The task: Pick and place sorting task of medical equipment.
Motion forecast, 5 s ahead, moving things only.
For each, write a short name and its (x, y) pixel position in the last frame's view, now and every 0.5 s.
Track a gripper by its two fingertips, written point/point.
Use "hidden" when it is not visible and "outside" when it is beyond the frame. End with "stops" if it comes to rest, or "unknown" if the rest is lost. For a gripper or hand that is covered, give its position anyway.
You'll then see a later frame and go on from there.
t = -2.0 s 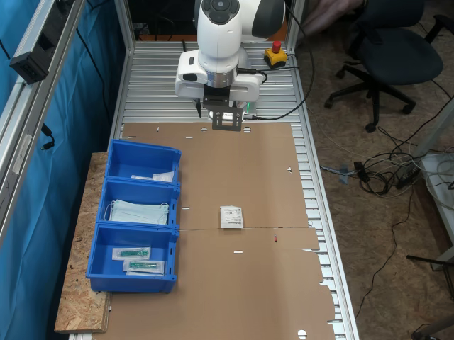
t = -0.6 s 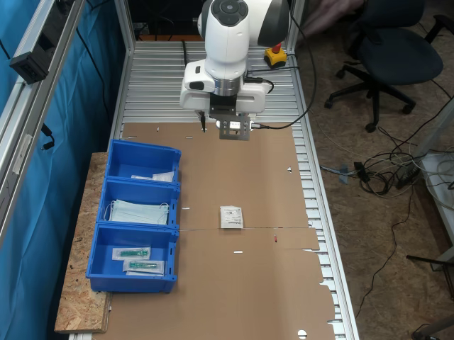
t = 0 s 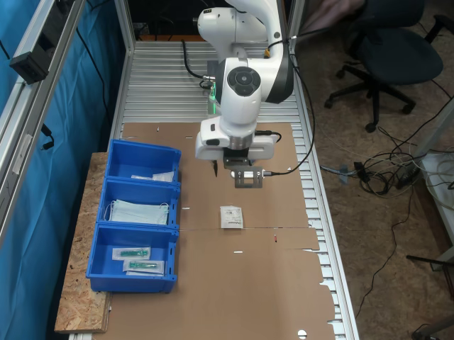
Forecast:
small white gauze packet: (231, 217) (231, 217) (231, 217) (229, 218) (223, 218) (217, 218) stops
gripper: (216, 173)/(244, 173) (224, 198)/(251, 197) (230, 207)/(256, 207) (224, 211)/(248, 212) (209, 215)/(232, 218) (203, 217)/(226, 221) (202, 218)/(226, 222) (202, 217)/(226, 221) (203, 215)/(226, 219) (203, 215)/(226, 219) (209, 216)/(220, 218)

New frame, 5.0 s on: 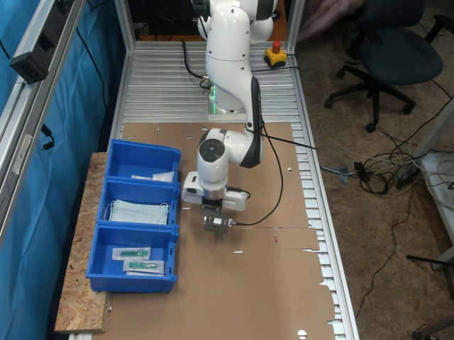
small white gauze packet: (214, 217) (215, 217) (224, 203) (211, 171) (181, 155) (156, 149) (146, 152) (140, 153) (141, 157) (148, 171) (148, 168)
gripper: (209, 216)/(220, 218) (213, 217)/(217, 218) (222, 206)/(227, 207) (218, 177)/(223, 177) (183, 156)/(187, 157) (157, 148)/(161, 150) (146, 151)/(150, 154) (143, 153)/(146, 155) (142, 153)/(145, 155) (137, 151)/(149, 158) (135, 152)/(155, 162)

